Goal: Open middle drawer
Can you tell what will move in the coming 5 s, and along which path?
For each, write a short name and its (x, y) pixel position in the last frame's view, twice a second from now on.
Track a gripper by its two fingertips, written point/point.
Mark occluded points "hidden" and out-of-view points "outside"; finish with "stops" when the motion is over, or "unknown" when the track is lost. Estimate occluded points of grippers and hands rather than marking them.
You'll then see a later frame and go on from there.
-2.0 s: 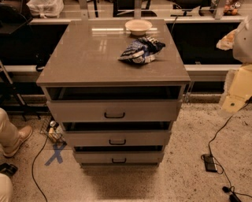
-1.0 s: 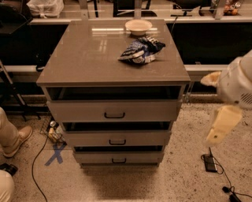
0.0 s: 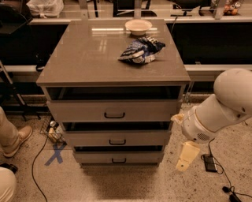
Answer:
robot gripper: (171, 119)/(179, 170) (169, 119)/(174, 167) (167, 122)/(170, 164) (164, 124)/(165, 166) (159, 128)/(162, 168) (155, 130)/(158, 169) (149, 129)/(154, 168) (146, 126)/(151, 164) (146, 124)/(151, 159) (146, 124)/(148, 154) (145, 127)/(146, 148)

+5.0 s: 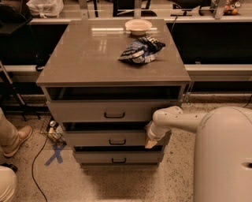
grey drawer with black handle: (117, 134) (117, 137) (117, 138) (117, 138) (117, 138) (117, 138) (117, 138) (117, 139) (117, 141) (117, 145) (117, 147)
robot gripper: (145, 127)/(146, 148) (146, 133)/(147, 145) (146, 137)/(147, 144) (146, 136)/(147, 145) (146, 136)/(147, 147) (148, 131)/(150, 157) (148, 127)/(151, 163) (149, 133)/(150, 159) (149, 140)/(150, 153) (150, 146)/(151, 159) (151, 150)/(152, 163)

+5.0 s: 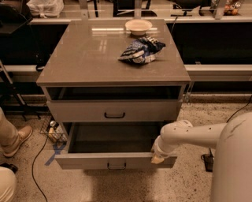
grey drawer with black handle: (117, 147) (116, 148) (116, 150) (116, 150) (116, 150) (116, 151) (116, 151) (116, 151) (116, 154) stops
robot gripper: (151, 150)/(152, 163) (152, 153)/(153, 166) (152, 155)/(154, 168) (153, 156)/(154, 169) (153, 157)/(154, 170) (153, 156)/(155, 175) (154, 150)/(157, 187) (153, 158)/(154, 179) (154, 165)/(155, 178) (155, 168)/(156, 182) (155, 168)/(156, 182)

